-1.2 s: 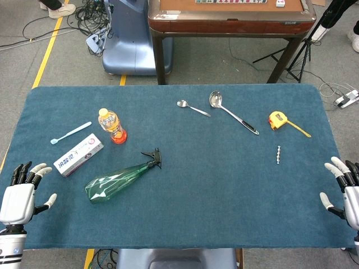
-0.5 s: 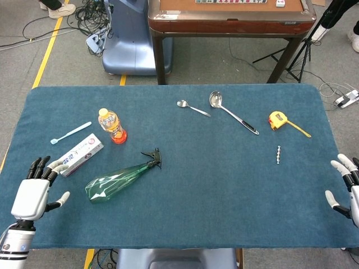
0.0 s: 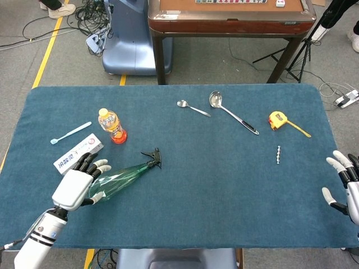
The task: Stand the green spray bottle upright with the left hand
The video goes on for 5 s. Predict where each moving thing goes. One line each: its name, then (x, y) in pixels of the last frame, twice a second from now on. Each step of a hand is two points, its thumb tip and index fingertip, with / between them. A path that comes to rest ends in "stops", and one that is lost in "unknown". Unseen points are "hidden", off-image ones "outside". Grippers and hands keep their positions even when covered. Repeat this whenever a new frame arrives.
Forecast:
green spray bottle: (120, 179) (120, 179) (120, 177) (121, 175) (121, 175) (121, 176) (122, 176) (128, 176) (133, 170) (132, 161) (127, 156)
left robot hand: (103, 193)/(110, 168) (114, 195)/(125, 170) (109, 193)/(122, 168) (109, 191)/(122, 166) (126, 191)/(137, 167) (132, 188)/(142, 168) (136, 186)/(144, 168) (141, 186)/(147, 168) (142, 180)/(146, 162) (138, 170)/(139, 151) (131, 163)/(127, 145)
right robot hand: (324, 189)/(328, 159) (326, 189)/(330, 160) (330, 191)/(334, 161) (331, 192)/(336, 162) (331, 193)/(337, 163) (333, 194)/(339, 164) (336, 196)/(343, 166) stops

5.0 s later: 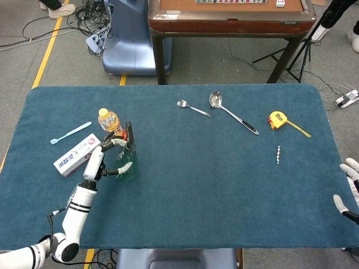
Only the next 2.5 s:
green spray bottle: (127, 156) (124, 158) (117, 157) (111, 159) stops
left robot hand: (131, 163)/(127, 145) (128, 165)/(123, 147) (120, 166)/(117, 146) (114, 165)/(110, 137) (98, 171)/(91, 140) (72, 180)/(65, 151)
right robot hand: (335, 196)/(342, 165) (335, 196)/(341, 165) (334, 195)/(340, 165) (334, 195)/(339, 165) (333, 194)/(339, 164) (329, 193)/(333, 163)

